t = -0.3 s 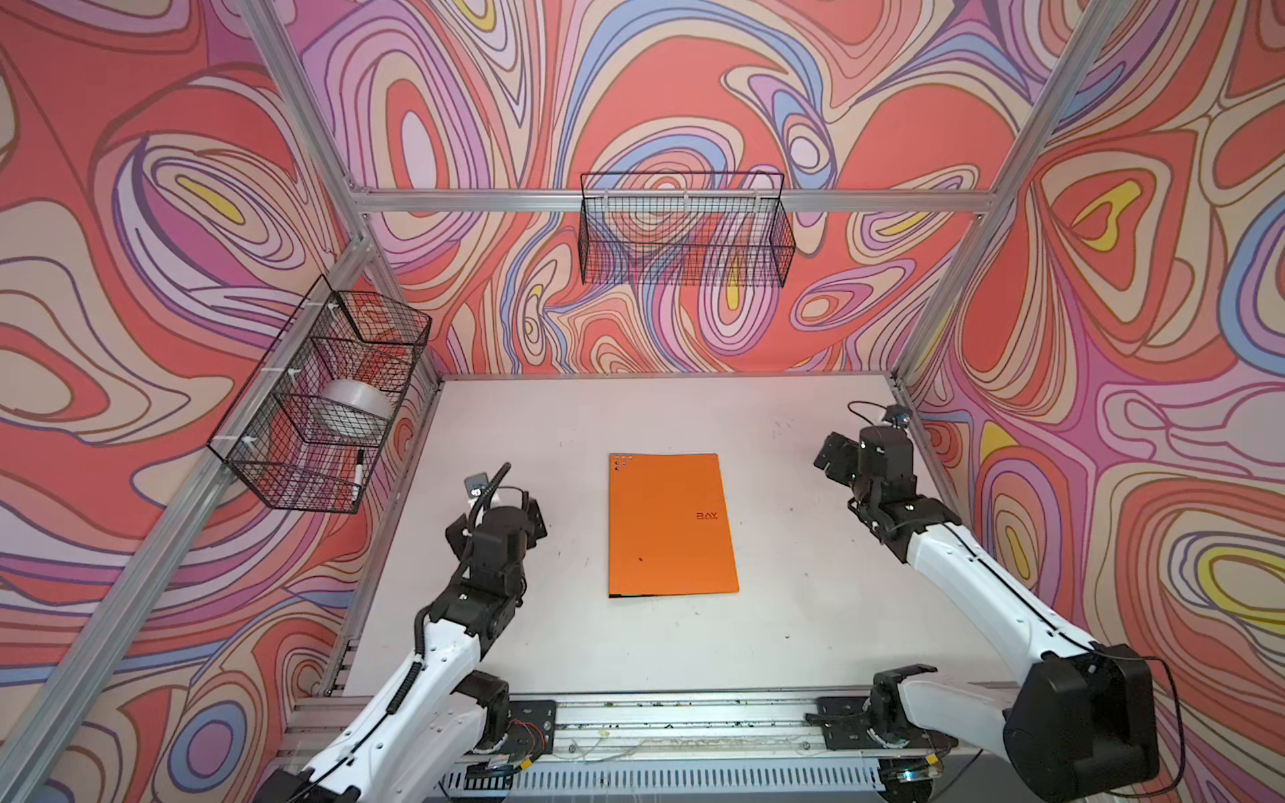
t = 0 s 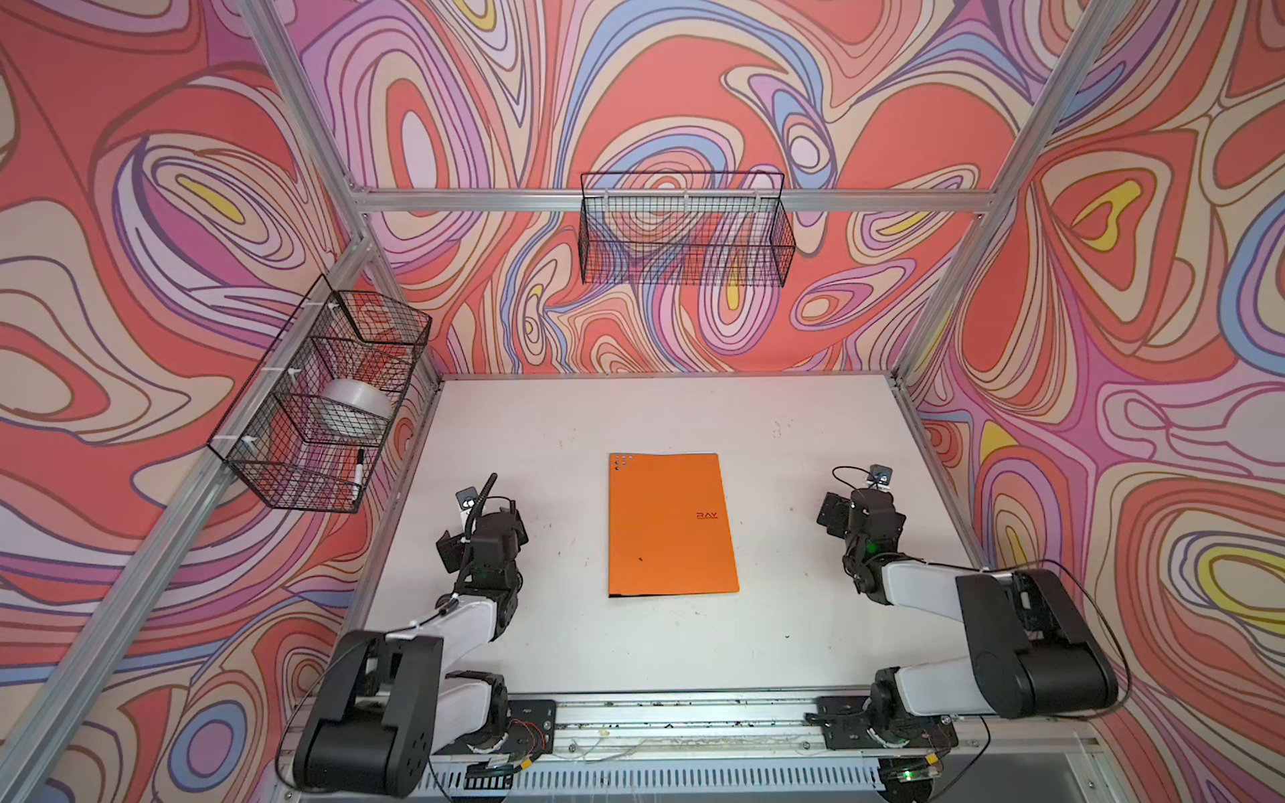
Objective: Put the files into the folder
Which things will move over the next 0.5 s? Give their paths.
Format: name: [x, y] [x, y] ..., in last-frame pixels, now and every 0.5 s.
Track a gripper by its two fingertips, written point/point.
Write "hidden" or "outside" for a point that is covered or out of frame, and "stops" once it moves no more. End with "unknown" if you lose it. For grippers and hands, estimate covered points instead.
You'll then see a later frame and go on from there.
robot's left gripper: [449, 530]/[500, 510] [476, 497]/[525, 488]
robot's right gripper: [832, 495]/[880, 510] [824, 466]/[870, 476]

